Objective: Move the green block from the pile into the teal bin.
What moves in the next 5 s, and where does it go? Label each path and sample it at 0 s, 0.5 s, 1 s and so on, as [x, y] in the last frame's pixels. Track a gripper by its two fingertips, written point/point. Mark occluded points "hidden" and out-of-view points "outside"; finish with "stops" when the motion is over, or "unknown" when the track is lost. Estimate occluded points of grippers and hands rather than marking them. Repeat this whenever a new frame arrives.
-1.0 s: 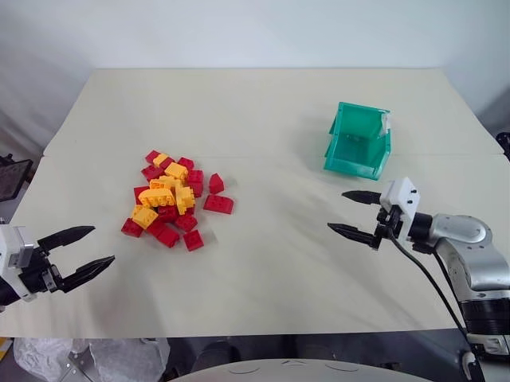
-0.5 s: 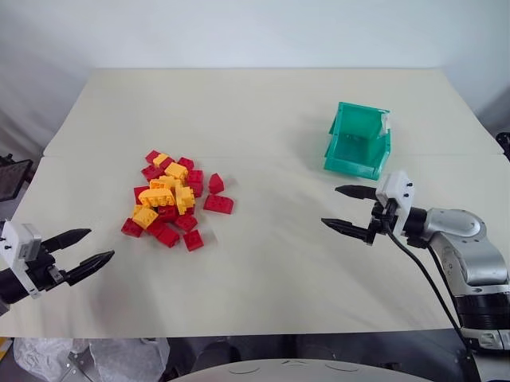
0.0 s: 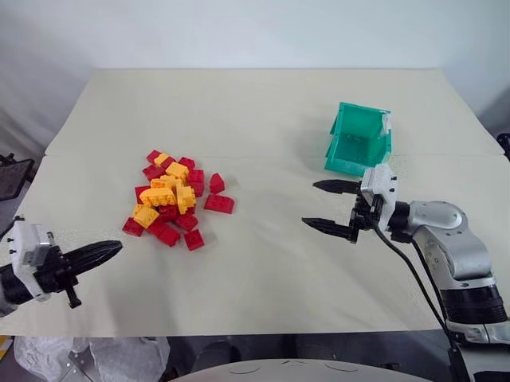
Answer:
green block: hidden hidden [148, 189] [151, 190] [158, 194] [159, 194] [161, 193] [160, 193] [161, 191] [163, 176] [218, 179]
left gripper: [120, 242]/[123, 246] [174, 214]/[173, 218] [157, 189]/[155, 193] [148, 190]/[146, 195] [177, 203]/[175, 208] [123, 211]/[134, 224] [45, 212]/[78, 234] [139, 187]/[166, 205] [161, 181]/[176, 197] [165, 168]/[178, 182] [226, 169]/[232, 190]
right gripper: [312, 185]/[301, 219] [310, 183]/[295, 216] [312, 183]/[295, 216] [311, 179]/[293, 212] [308, 177]/[291, 209] [304, 172]/[289, 205] [293, 170]/[280, 204] [293, 172]/[279, 205] [304, 178]/[287, 210] [309, 176]/[291, 208] [330, 179]/[314, 212]

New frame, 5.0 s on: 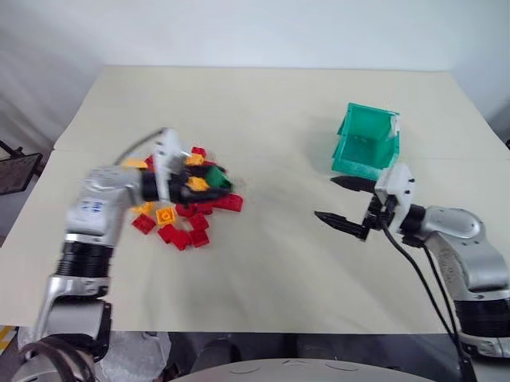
green block: [218, 179] [283, 220] [302, 222] [308, 222] [308, 222] [306, 222] [304, 221] [304, 221] [303, 221] [306, 211] [321, 186]
left gripper: [226, 169]/[232, 190] [291, 204]/[294, 229] [249, 170]/[256, 202] [193, 177]/[202, 210] [194, 184]/[203, 218] [196, 185]/[206, 219] [199, 185]/[210, 220] [200, 183]/[211, 218] [199, 182]/[210, 217] [199, 181]/[211, 215] [207, 177]/[220, 211]
right gripper: [330, 179]/[314, 212] [351, 184]/[331, 216] [356, 193]/[340, 227] [416, 195]/[394, 226] [320, 205]/[300, 228] [316, 205]/[295, 222] [311, 208]/[293, 220] [309, 208]/[297, 218] [305, 208]/[294, 215] [311, 202]/[296, 215] [327, 178]/[313, 187]

